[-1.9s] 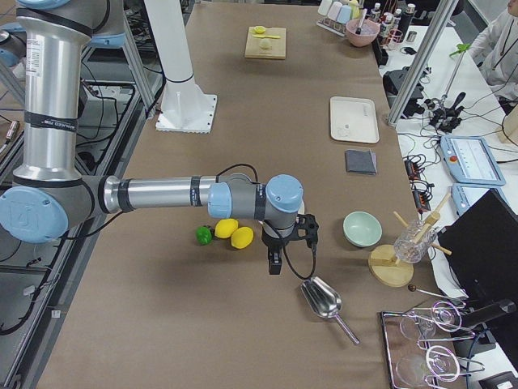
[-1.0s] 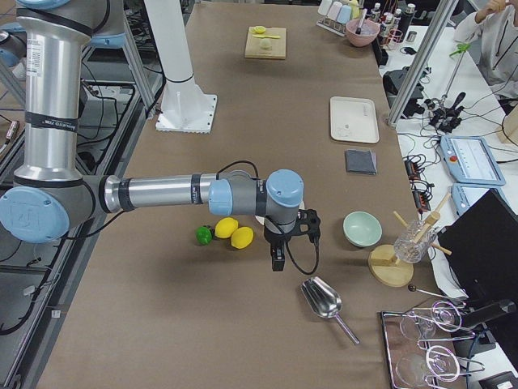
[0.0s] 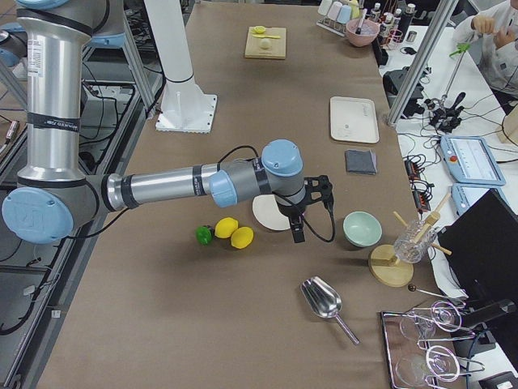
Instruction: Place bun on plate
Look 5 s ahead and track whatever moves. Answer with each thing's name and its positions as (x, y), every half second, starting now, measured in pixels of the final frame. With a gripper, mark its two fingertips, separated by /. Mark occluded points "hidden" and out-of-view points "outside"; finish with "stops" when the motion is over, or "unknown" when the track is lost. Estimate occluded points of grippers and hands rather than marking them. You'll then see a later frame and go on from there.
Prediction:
round cream plate: (278, 211) (278, 211) (278, 211) (279, 209) (279, 208) (279, 208) (278, 207) (275, 197) (284, 159) (294, 119) (287, 116)
robot's left gripper: outside outside/(311, 0) outside/(309, 4) outside/(307, 5) outside/(307, 5) outside/(306, 5) (310, 0)/(304, 5) (310, 0)/(304, 6) (310, 1)/(304, 6) (309, 3)/(304, 8) (309, 6)/(303, 11)
robot's right gripper: (295, 212)/(300, 238) (297, 195)/(299, 220) (295, 206)/(295, 229) (290, 216)/(289, 237) (278, 222)/(278, 240) (271, 229)/(271, 237) (271, 228)/(271, 233) (274, 217)/(274, 219) (284, 182)/(284, 183) (287, 135)/(286, 136) (272, 116)/(271, 117)

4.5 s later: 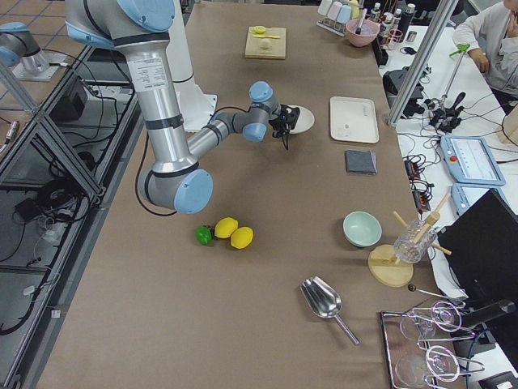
round cream plate: (294, 119) (287, 116) (280, 112) (275, 109) stops
small pale bun: (265, 44) (265, 44) (265, 44) (265, 44) (265, 44) (265, 44) (265, 44) (269, 48) (274, 54) (279, 61) (278, 77)
robot's left gripper: (309, 3)/(304, 8) (309, 6)/(303, 11) (307, 10)/(302, 14) (293, 22)/(289, 28) (278, 31)/(275, 37) (272, 41)/(269, 47) (268, 43)/(266, 48) (267, 46)/(266, 48) (268, 49)/(268, 49) (280, 63)/(280, 63) (281, 82)/(281, 82)
robot's right gripper: (287, 135)/(286, 136) (272, 116)/(271, 117) (277, 111)/(273, 122) (295, 110)/(290, 126) (311, 126)/(309, 145) (309, 147)/(309, 168) (308, 150)/(308, 171) (308, 150)/(308, 172) (308, 151)/(308, 173) (302, 167)/(302, 188) (295, 189)/(296, 211)

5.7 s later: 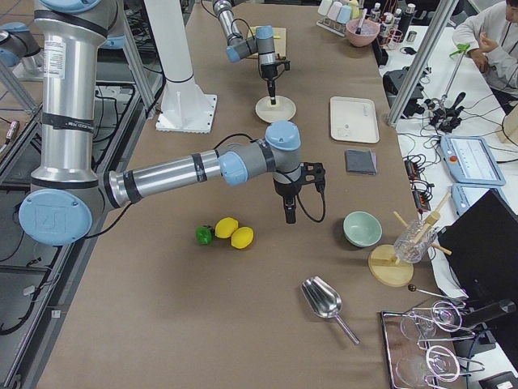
robot's left gripper: (274, 106)/(274, 107) (274, 105)/(274, 108) (278, 94)/(278, 98) (293, 60)/(290, 67) (311, 20)/(306, 28) outside/(298, 6) outside outside stops
robot's right gripper: (290, 199)/(292, 222) (286, 204)/(289, 227) (280, 211)/(282, 234) (275, 220)/(279, 245) (266, 235)/(270, 264) (259, 244)/(261, 273) (254, 251)/(255, 281) (252, 255)/(252, 285) (252, 255)/(252, 285) (252, 255)/(252, 285) (249, 257)/(249, 287)

